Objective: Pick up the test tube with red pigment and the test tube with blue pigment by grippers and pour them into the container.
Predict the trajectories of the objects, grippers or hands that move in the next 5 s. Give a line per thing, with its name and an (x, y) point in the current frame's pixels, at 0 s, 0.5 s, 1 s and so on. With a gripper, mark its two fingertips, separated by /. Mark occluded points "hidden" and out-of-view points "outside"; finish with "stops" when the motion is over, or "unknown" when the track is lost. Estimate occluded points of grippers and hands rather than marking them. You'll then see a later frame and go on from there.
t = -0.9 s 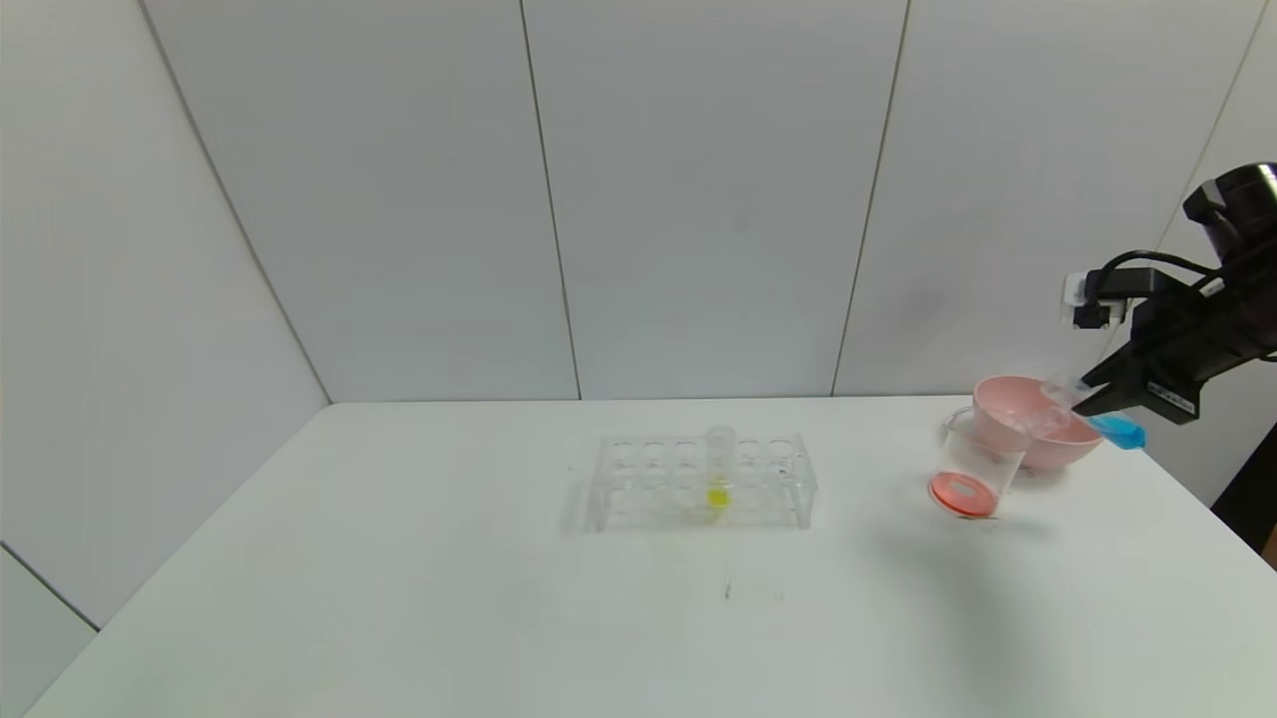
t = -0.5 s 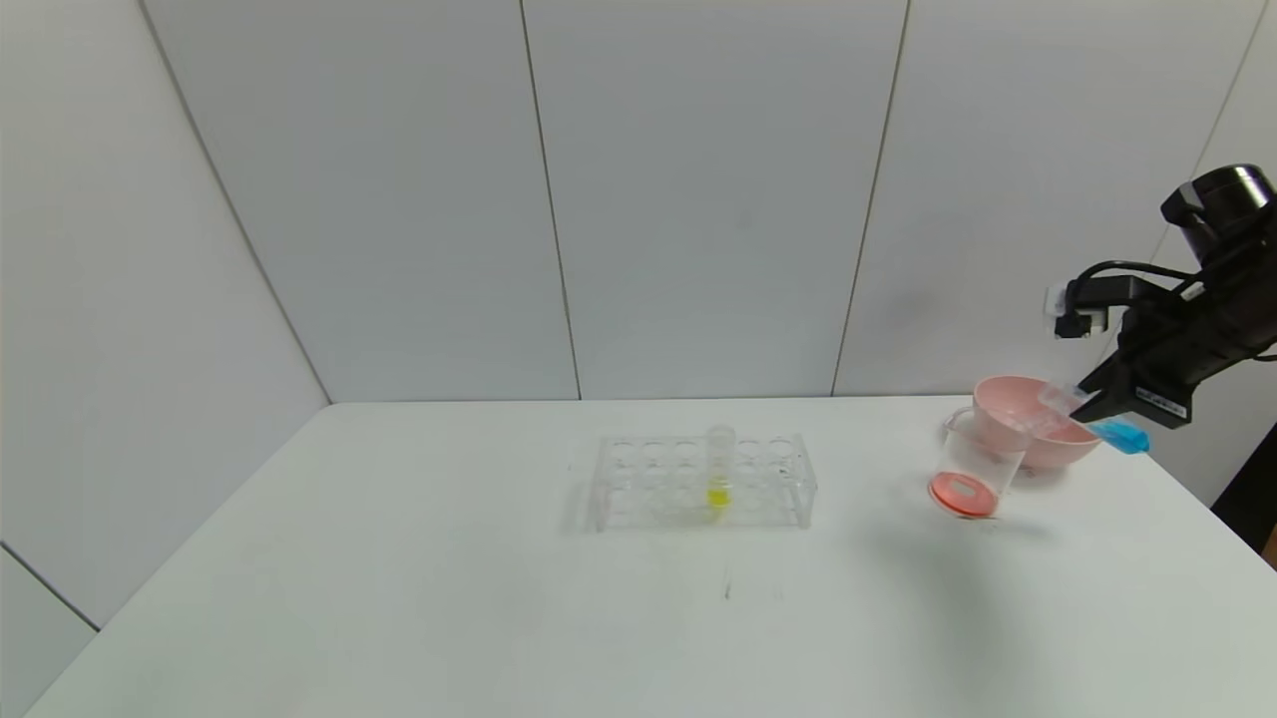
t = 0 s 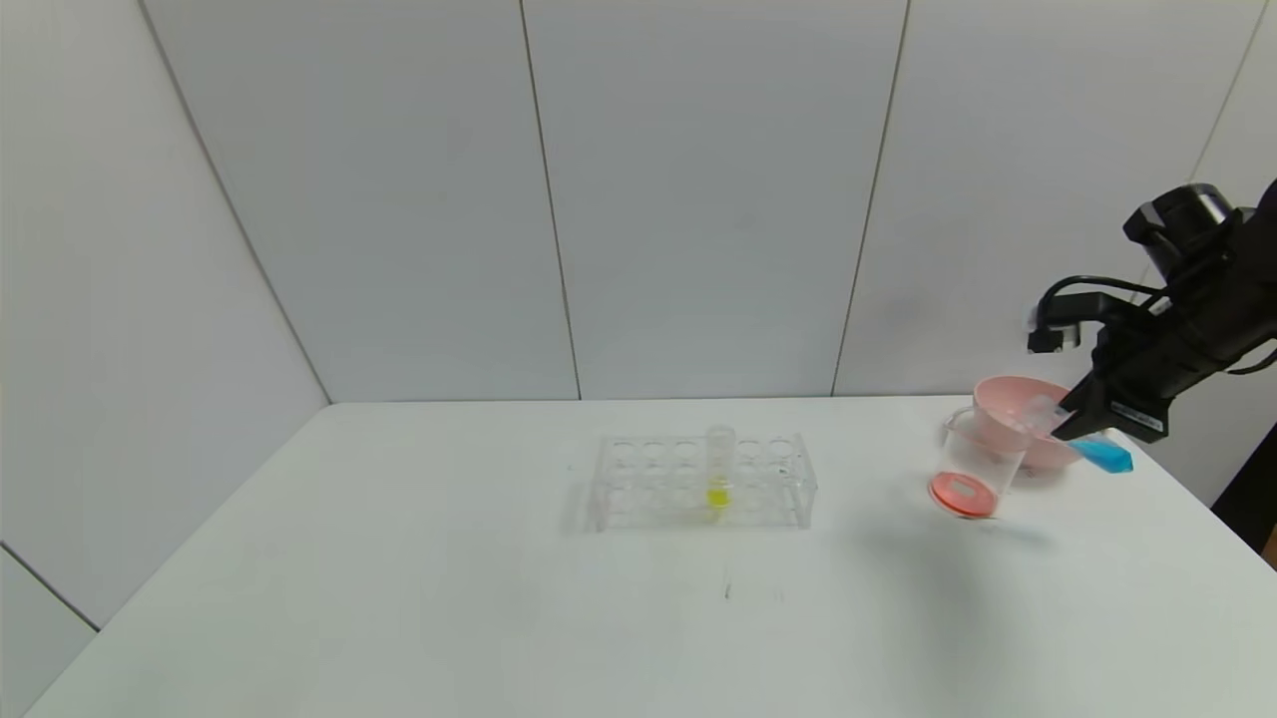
test tube with blue pigment: (1078, 435) (1078, 435) (1078, 430) (1083, 429) (1096, 422) (1103, 409) (1110, 395) (1110, 380) (1066, 372) (1037, 333) (1017, 281)
robot's right gripper: (1058, 432)/(1060, 414) (1054, 433)/(1056, 414) (1052, 427)/(1054, 407) (1058, 427)/(1059, 407) (1070, 425)/(1069, 404) (1076, 416)/(1073, 394) (1084, 403)/(1079, 381) (1083, 391)/(1075, 369) (1044, 382)/(1038, 360) (985, 354)/(995, 336) (984, 273)/(1004, 263)

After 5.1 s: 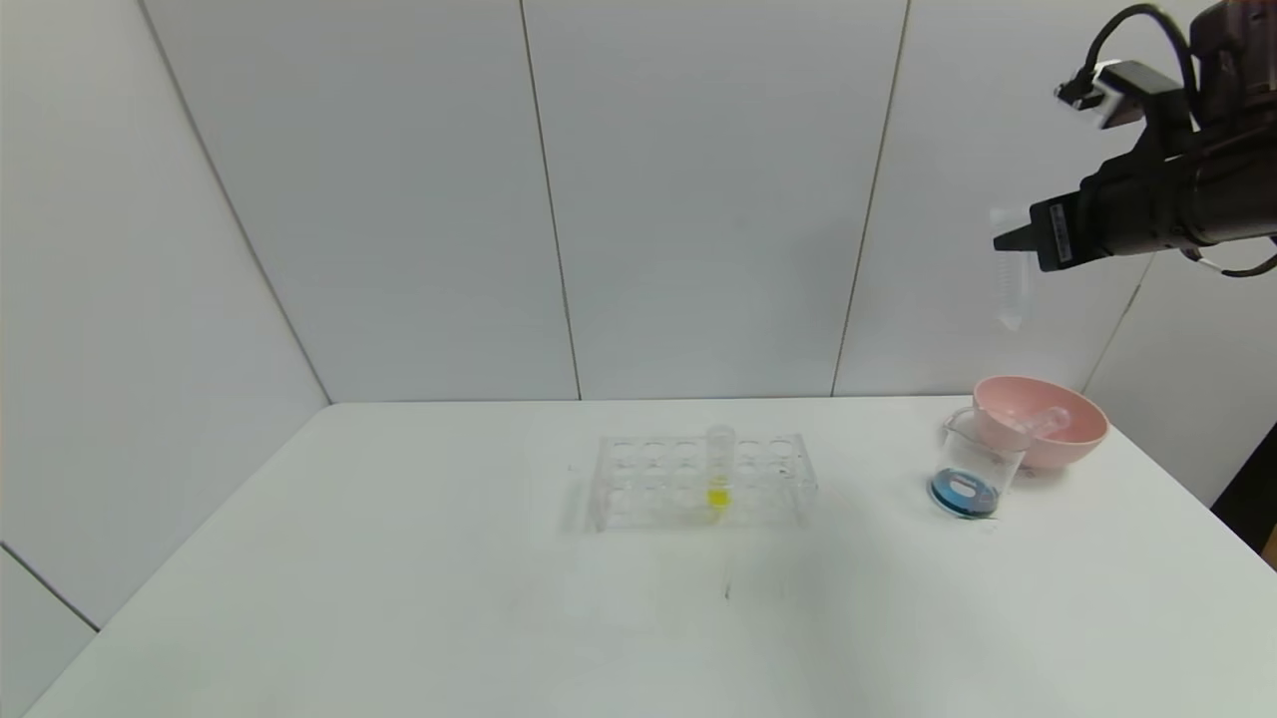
test tube with blue pigment: (1012, 267) (1036, 307) (1060, 346) (1088, 371) (1127, 366) (1100, 376) (1072, 391) (1054, 407) (1036, 423) stops
robot's right gripper: (997, 249)/(1019, 242) (1028, 248)/(1053, 244) (1071, 340)/(1096, 339) (1084, 360)/(1108, 359) (1144, 356)/(1167, 355) (1103, 357)/(1123, 357) (1066, 368)/(1084, 368) (1040, 365)/(1089, 364) (982, 342)/(1047, 348) (942, 346)/(1017, 346) (1071, 294)/(1169, 292)

